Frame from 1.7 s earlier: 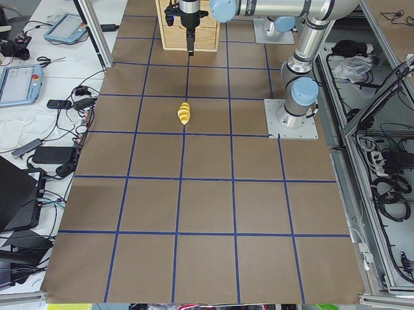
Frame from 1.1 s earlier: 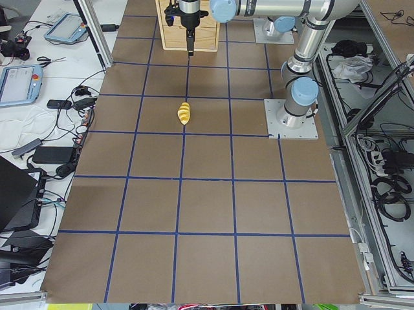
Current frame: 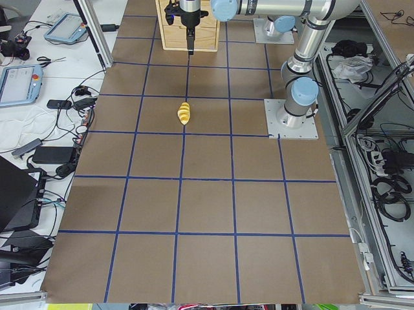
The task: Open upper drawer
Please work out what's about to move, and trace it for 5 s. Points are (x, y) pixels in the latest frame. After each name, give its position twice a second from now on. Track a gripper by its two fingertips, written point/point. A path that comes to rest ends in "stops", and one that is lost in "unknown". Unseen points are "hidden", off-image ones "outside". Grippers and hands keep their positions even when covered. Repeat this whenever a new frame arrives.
robot's left gripper: (192, 55)/(192, 42) (188, 56)/(188, 42) (182, 50)/(183, 35) (178, 42)/(178, 26) (179, 34)/(179, 19) (182, 29)/(183, 13) (186, 27)/(186, 12) (186, 28)/(186, 13) (186, 30)/(187, 15) stops

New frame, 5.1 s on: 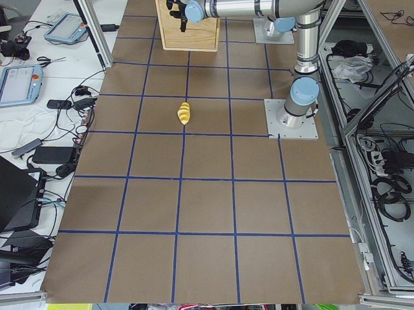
wooden drawer with black handle: (187, 6) (187, 7) (187, 9) (187, 10) (187, 12) (187, 14) (187, 15) (187, 16) stops
robot's left gripper: (183, 32)/(185, 18) (182, 31)/(184, 17) (182, 33)/(184, 19) (179, 34)/(181, 20) (177, 36)/(179, 23) (176, 38)/(178, 25) (175, 38)/(178, 25) (174, 41)/(177, 27) (175, 42)/(177, 29) stops

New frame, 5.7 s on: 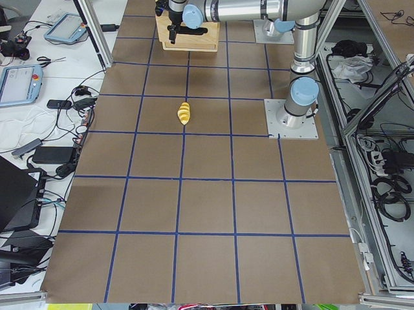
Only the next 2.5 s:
robot's left gripper: (174, 45)/(178, 32) (173, 45)/(178, 32) (172, 47)/(177, 35) (172, 48)/(175, 34) (181, 55)/(182, 42) (187, 57)/(188, 44)

